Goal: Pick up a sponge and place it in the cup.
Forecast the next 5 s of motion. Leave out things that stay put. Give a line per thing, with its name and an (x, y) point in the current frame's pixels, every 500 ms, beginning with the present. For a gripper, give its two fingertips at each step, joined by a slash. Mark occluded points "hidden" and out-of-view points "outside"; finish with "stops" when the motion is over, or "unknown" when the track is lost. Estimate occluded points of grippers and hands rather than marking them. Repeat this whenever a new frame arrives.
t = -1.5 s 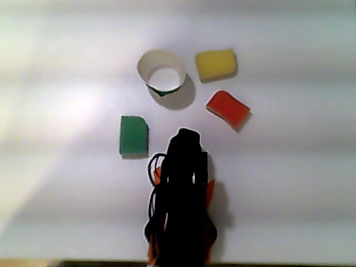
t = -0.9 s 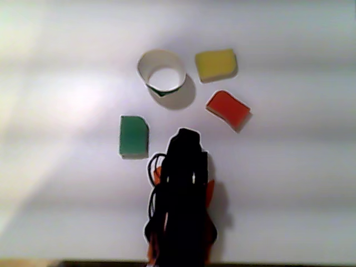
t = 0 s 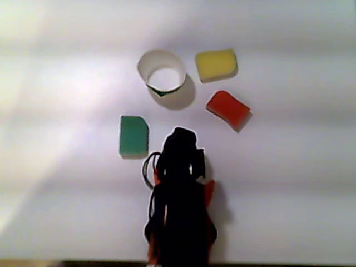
black robot gripper: (184, 132)/(182, 138) (202, 109)/(201, 116) (221, 85)/(219, 93) (231, 85)/(227, 97) (235, 93)/(226, 115) (236, 89)/(224, 119) (236, 89)/(223, 120) (235, 96)/(223, 120) (231, 102)/(223, 117) (223, 91)/(218, 105) (197, 64)/(195, 77)

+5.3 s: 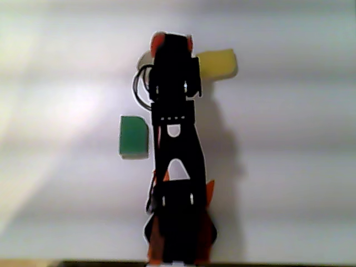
red sponge: (171, 48) (149, 55) (159, 53) (162, 57) (161, 65) (160, 73) stops
black robot gripper: (172, 42)/(172, 55) (150, 48)/(151, 61) (159, 46)/(160, 60) (166, 55)/(166, 69) (170, 73)/(170, 85) (174, 91)/(174, 101) (178, 116)/(178, 123) (183, 130)/(182, 136) (185, 133)/(184, 139) stops

